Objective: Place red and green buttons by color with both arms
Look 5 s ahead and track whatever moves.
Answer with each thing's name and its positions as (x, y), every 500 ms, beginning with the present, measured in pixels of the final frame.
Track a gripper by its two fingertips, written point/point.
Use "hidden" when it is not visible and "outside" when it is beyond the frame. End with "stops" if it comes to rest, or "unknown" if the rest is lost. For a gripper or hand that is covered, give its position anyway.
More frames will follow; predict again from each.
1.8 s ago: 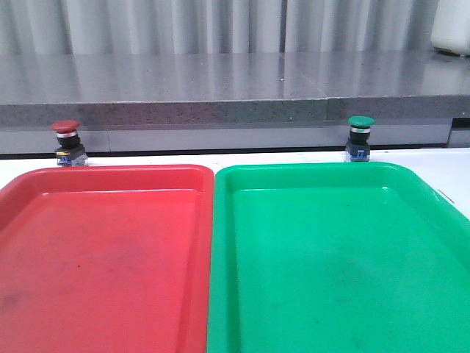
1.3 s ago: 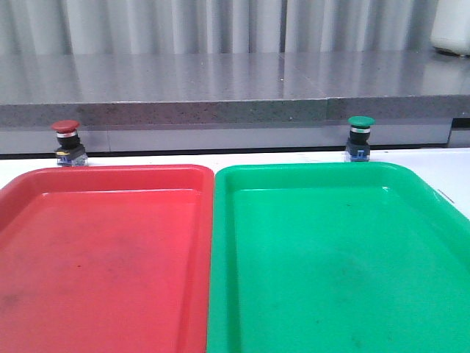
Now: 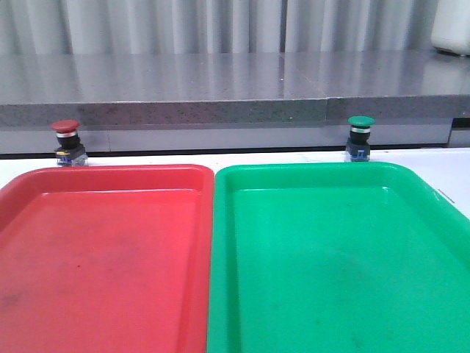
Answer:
red push button: (70, 144) (70, 144) (70, 144) (70, 144) (70, 144) (70, 144) (70, 144) (61, 125) (35, 85) (6, 79) (28, 136)
robot's left gripper: outside outside outside outside (23, 129)/(66, 126) (57, 165)/(95, 160) (76, 172)/(107, 166) (81, 170)/(102, 166) (45, 105)/(71, 101) (0, 100)/(33, 96) (46, 159)/(77, 156)

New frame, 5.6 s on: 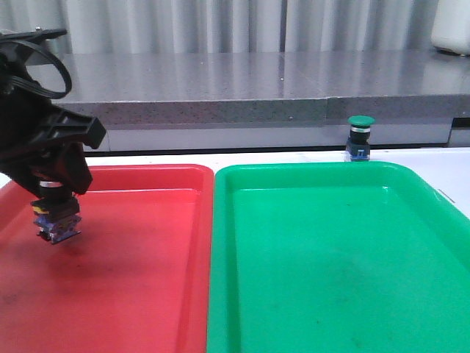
robot's left gripper: (79, 229)/(107, 229) (85, 240)/(114, 239) (67, 196)/(111, 193) outside outside outside stops
robot's right gripper: outside outside outside outside outside outside outside outside outside (377, 44)/(422, 42) (339, 122)/(375, 122)

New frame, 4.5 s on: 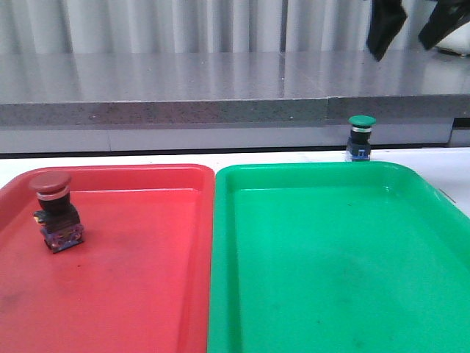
green push button: (359, 140) (359, 140) (360, 139) (360, 120) (358, 79) (363, 131) (368, 183) (371, 214) stops
robot's right gripper: (374, 48)/(418, 46) (339, 123)/(375, 123) (341, 128)/(364, 128) (345, 95)/(369, 96) (328, 60)/(356, 59) (346, 164)/(378, 162) (342, 173)/(374, 172) (338, 196)/(374, 194) (353, 161)/(398, 158) outside outside

